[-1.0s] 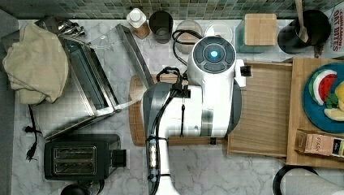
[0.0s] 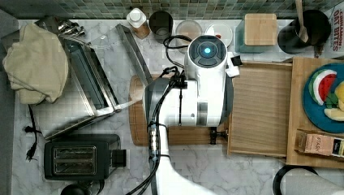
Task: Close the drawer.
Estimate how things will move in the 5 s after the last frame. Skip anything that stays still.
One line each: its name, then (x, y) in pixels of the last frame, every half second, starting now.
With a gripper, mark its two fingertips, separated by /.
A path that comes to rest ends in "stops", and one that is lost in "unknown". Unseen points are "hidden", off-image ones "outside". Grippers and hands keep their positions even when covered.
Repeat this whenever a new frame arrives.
wooden drawer with black handle: (262, 108) (262, 108) (262, 108) (262, 108) (263, 108) (264, 107) (268, 107) (296, 109) (313, 110) stops
gripper: (202, 90)/(197, 87) (201, 86)/(197, 84) (204, 92)/(200, 90) (210, 99)/(206, 98) (213, 97)/(209, 96) (216, 96)/(212, 96) (221, 95)/(217, 96) (252, 101)/(247, 101) (273, 102)/(269, 102) stops

